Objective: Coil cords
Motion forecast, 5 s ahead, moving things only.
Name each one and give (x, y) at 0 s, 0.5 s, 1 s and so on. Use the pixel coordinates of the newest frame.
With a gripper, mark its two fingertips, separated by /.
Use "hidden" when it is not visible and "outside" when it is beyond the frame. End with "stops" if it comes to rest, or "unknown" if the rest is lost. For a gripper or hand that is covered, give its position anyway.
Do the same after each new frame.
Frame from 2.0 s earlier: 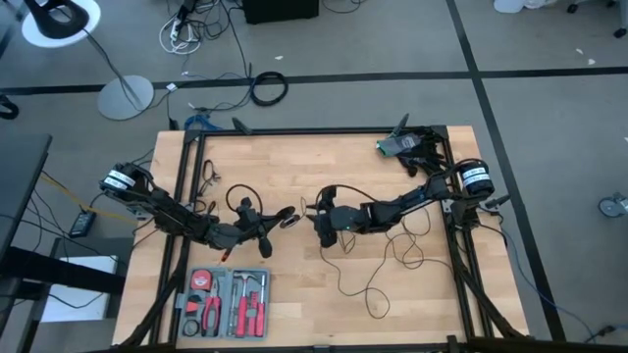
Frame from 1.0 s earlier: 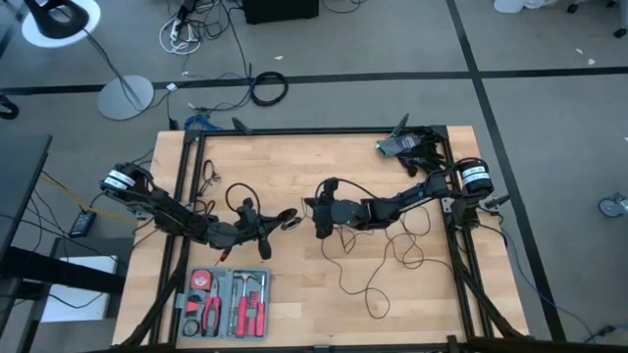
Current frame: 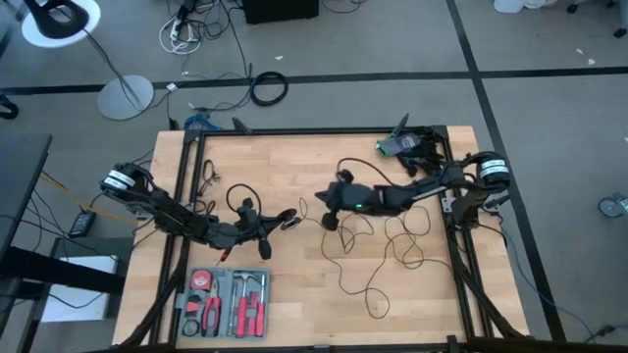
robot's right gripper: (316, 195)/(316, 195) (306, 206)/(308, 203) (298, 207)/(299, 203) (300, 201)/(300, 201) (300, 206)/(301, 203) (299, 203)/(300, 200) (298, 202)/(298, 201) (299, 197)/(299, 197) (316, 192)/(316, 192) (316, 202)/(316, 202) (308, 205)/(308, 205)

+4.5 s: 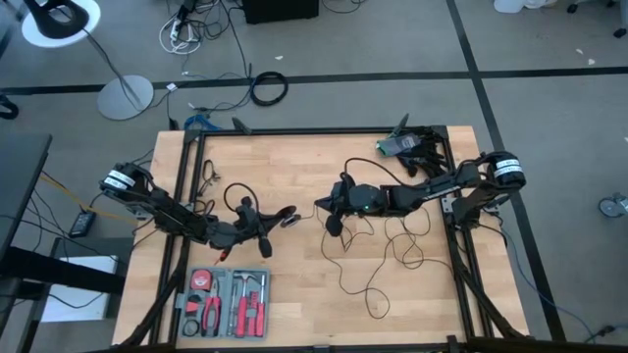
robot's left gripper: (283, 216)/(283, 216) (279, 209)/(279, 209) (279, 206)/(279, 206) (281, 205)/(281, 205) stops
robot's right gripper: (316, 202)/(316, 202) (308, 205)/(308, 205) (307, 223)/(307, 223) (302, 211)/(302, 211) (301, 192)/(301, 192) (294, 193)/(294, 193) (298, 189)/(298, 189) (290, 190)/(290, 190) (285, 203)/(285, 203) (282, 216)/(282, 216) (289, 215)/(289, 215)

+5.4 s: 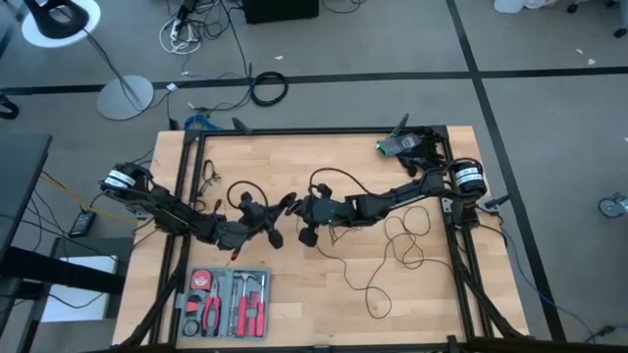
robot's right gripper: (296, 211)/(297, 211) (302, 210)/(303, 208) (309, 215)/(310, 211) (311, 216)/(313, 213) (290, 242)/(290, 235) (290, 242)/(291, 236) (303, 224)/(303, 224) (311, 190)/(311, 190) (296, 195)/(296, 195) (281, 219)/(281, 219) (287, 225)/(287, 223)

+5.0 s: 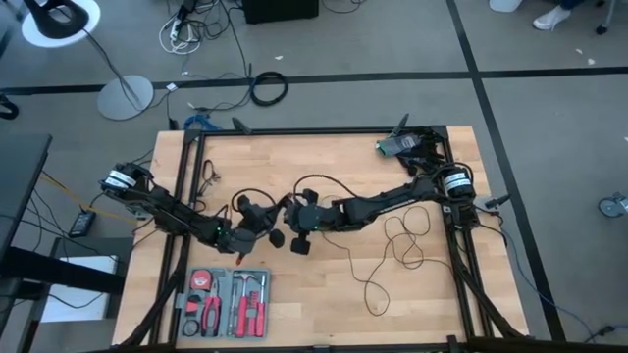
robot's right gripper: (287, 225)/(287, 223) (300, 231)/(301, 228) (298, 226)/(299, 223) (310, 220)/(311, 215) (303, 223)/(304, 217) (305, 221)/(305, 220) (305, 222)/(306, 219) (306, 222)/(306, 219) (307, 219)/(308, 216) (303, 217)/(304, 213) (305, 212)/(305, 212)

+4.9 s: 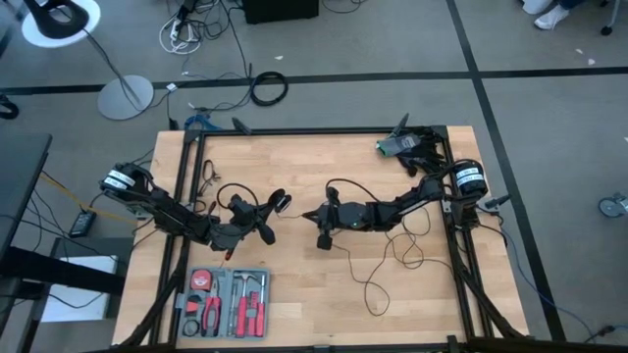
robot's right gripper: (303, 215)/(304, 214) (311, 190)/(311, 190) (280, 191)/(280, 191) (278, 218)/(278, 218) (291, 222)/(291, 220) (314, 223)/(314, 221) (317, 219)/(317, 217) (292, 222)/(293, 217) (283, 220)/(285, 214) (291, 218)/(291, 217) (313, 194)/(314, 194)

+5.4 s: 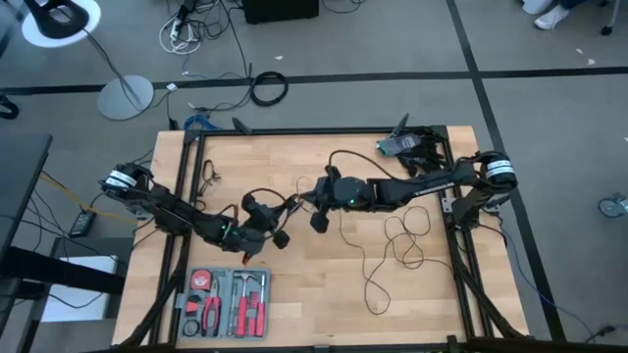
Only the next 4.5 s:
robot's right gripper: (301, 197)/(301, 197) (308, 200)/(308, 200) (322, 197)/(322, 197) (306, 219)/(306, 219) (289, 224)/(289, 224) (295, 217)/(295, 217) (302, 217)/(302, 217) (312, 218)/(312, 218) (318, 209)/(318, 209) (307, 219)/(307, 216)

